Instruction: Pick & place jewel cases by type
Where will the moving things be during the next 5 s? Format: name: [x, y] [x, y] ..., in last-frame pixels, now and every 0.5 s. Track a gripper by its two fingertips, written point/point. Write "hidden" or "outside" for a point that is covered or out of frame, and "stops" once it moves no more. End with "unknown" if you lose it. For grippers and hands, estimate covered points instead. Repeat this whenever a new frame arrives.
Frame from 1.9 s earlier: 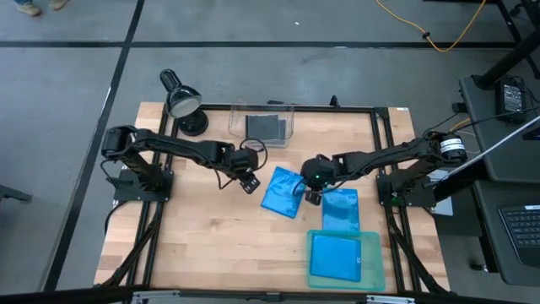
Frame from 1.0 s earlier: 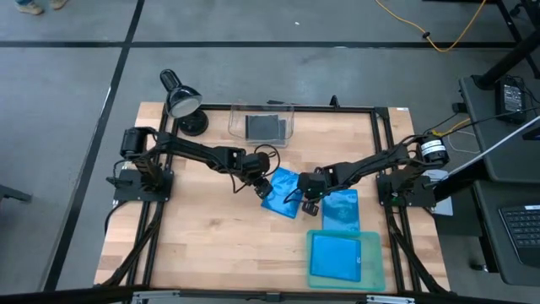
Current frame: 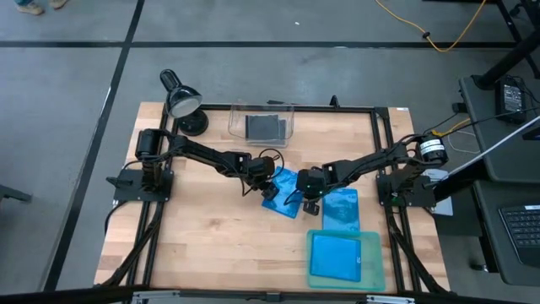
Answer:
blue wrapped jewel case: [283, 193] [285, 191] [288, 186] [286, 183] [285, 183] [282, 175] [278, 155] [272, 134] [261, 117] [256, 126] [246, 138]
robot's left gripper: [269, 189]/[275, 194] [271, 187]/[277, 192] [279, 176]/[285, 180] [279, 174]/[284, 178] [275, 177]/[279, 180] [277, 175]/[277, 176] [275, 156]/[276, 157] [261, 133]/[261, 134] [246, 114]/[246, 115] [238, 122]/[238, 124] [222, 133]/[223, 135]
robot's right gripper: [304, 197]/[304, 196] [304, 196]/[304, 195] [303, 195]/[303, 194] [299, 193]/[299, 192] [299, 193]/[299, 192] [301, 192]/[301, 192] [304, 169]/[305, 168] [308, 154]/[308, 153] [309, 149]/[310, 149] stops

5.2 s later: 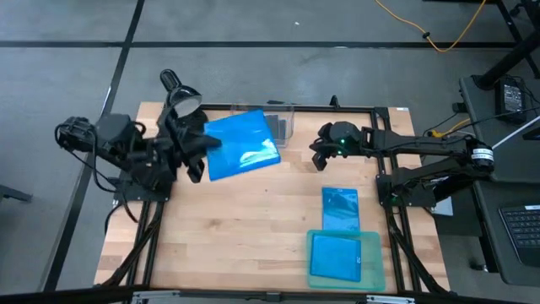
blue wrapped jewel case: [241, 144] [248, 156] [248, 148] [249, 151] [250, 157] [253, 167] [266, 189] [273, 193] [274, 190] [276, 187] [283, 184]
robot's left gripper: [221, 142]/[221, 144] [232, 160]/[232, 161] [225, 153]/[225, 155] [230, 142]/[230, 143] [234, 158]/[233, 158] [237, 162]/[237, 163] [254, 188]/[255, 190] [261, 190]/[262, 191] [265, 182]/[265, 183] [267, 180]/[267, 182] [255, 180]/[255, 184]
robot's right gripper: [310, 146]/[310, 146] [310, 146]/[310, 145] [310, 144]/[311, 144] [310, 145]/[310, 145] [308, 154]/[308, 154] [302, 153]/[302, 153] [306, 138]/[305, 131] [301, 165]/[295, 151] [290, 181]/[285, 168] [284, 180]/[282, 174] [287, 177]/[286, 176]

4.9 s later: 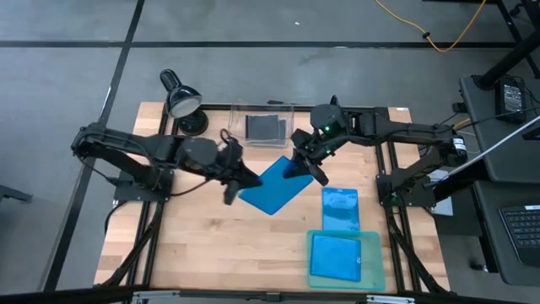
blue wrapped jewel case: [277, 185] [307, 182] [333, 207] [341, 243] [338, 254] [335, 257] [331, 257] [331, 259] stops
robot's left gripper: [261, 181]/[262, 184] [223, 164]/[224, 168] [218, 162]/[219, 167] [217, 164]/[218, 170] [217, 167]/[217, 172] [217, 168]/[217, 172] [217, 166]/[217, 171] [217, 166]/[217, 171] [217, 166]/[217, 171] [220, 168]/[220, 173] [222, 167]/[222, 172]
robot's right gripper: [284, 177]/[283, 175] [311, 175]/[311, 174] [339, 199]/[340, 198] [348, 238]/[350, 238] [343, 249]/[345, 248] [336, 253]/[338, 252] [330, 247]/[332, 247] [326, 251]/[330, 249] [323, 255]/[333, 252] [344, 257]/[357, 253] [363, 232]/[375, 226]

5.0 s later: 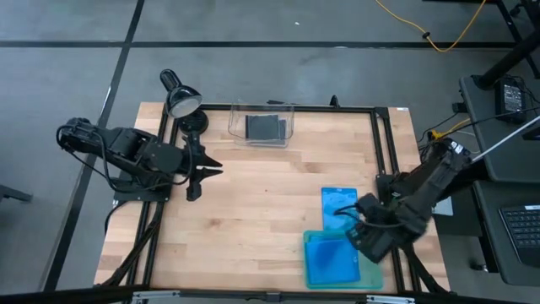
blue wrapped jewel case: [341, 210] [341, 210] [341, 210] [341, 210] [340, 210] [318, 208] [289, 200] [278, 189] stops
robot's left gripper: [222, 167]/[222, 172] [230, 164]/[231, 169] [236, 162]/[238, 166] [236, 158]/[238, 162] [235, 154]/[237, 158] [235, 147]/[237, 150] [235, 147]/[237, 149] [235, 147]/[237, 150] [231, 164]/[233, 166] [237, 176]/[239, 177] [245, 184]/[250, 187]
robot's right gripper: [362, 230]/[373, 224] [352, 210]/[352, 210] [336, 204]/[336, 203] [319, 193]/[319, 193] [332, 204]/[332, 204] [312, 202]/[312, 202] [278, 192]/[278, 192] [267, 181]/[267, 181] [292, 182]/[292, 182] [316, 186]/[316, 186] [309, 188]/[309, 187]

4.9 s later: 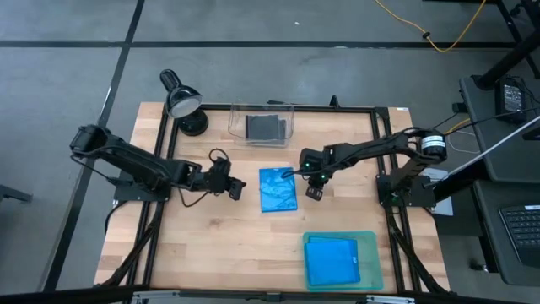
blue wrapped jewel case: [278, 189] [278, 189] [278, 188] [280, 185] [278, 187] [277, 188] [275, 186] [271, 170] [261, 153] [251, 144] [247, 139]
robot's left gripper: [241, 181]/[245, 184] [253, 186]/[260, 189] [262, 188]/[269, 191] [266, 183]/[272, 185] [273, 182]/[279, 185] [268, 185]/[271, 186] [270, 185]/[271, 185] [265, 168]/[265, 168] [251, 150]/[251, 150] [241, 143]/[241, 144] [233, 134]/[233, 135]
robot's right gripper: [310, 187]/[310, 187] [305, 189]/[305, 189] [298, 190]/[298, 190] [298, 192]/[298, 192] [294, 190]/[294, 190] [294, 190]/[294, 190] [302, 187]/[302, 187] [308, 171]/[308, 171] [315, 151]/[315, 151] [334, 136]/[334, 136] [334, 136]/[334, 135]

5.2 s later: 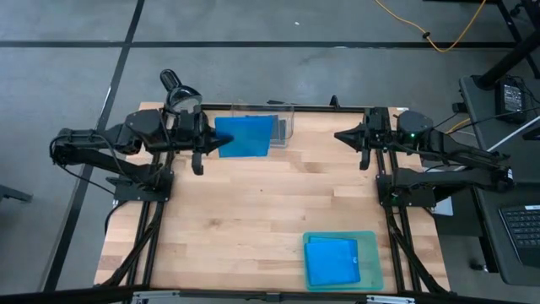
blue wrapped jewel case: [245, 137] [239, 137] [244, 139] [247, 139] [244, 136] [246, 148] [259, 182] [258, 187] [260, 188] [262, 187] [265, 187]
robot's left gripper: [233, 135]/[233, 136] [229, 138]/[230, 139] [225, 129]/[225, 130] [239, 147]/[239, 148] [231, 133]/[232, 135] [237, 154]/[237, 155] [248, 179]/[248, 179] [249, 184]/[249, 185] [252, 180]/[252, 181] [254, 182]/[254, 182] [259, 183]/[259, 183]
robot's right gripper: [334, 136]/[334, 136] [334, 136]/[334, 136] [334, 136]/[334, 136] [334, 137]/[334, 137] [334, 138]/[334, 138] [333, 138]/[333, 138] [333, 147]/[333, 146] [324, 152]/[321, 142] [295, 161]/[289, 149] [280, 175]/[274, 165] [274, 181]/[270, 174]

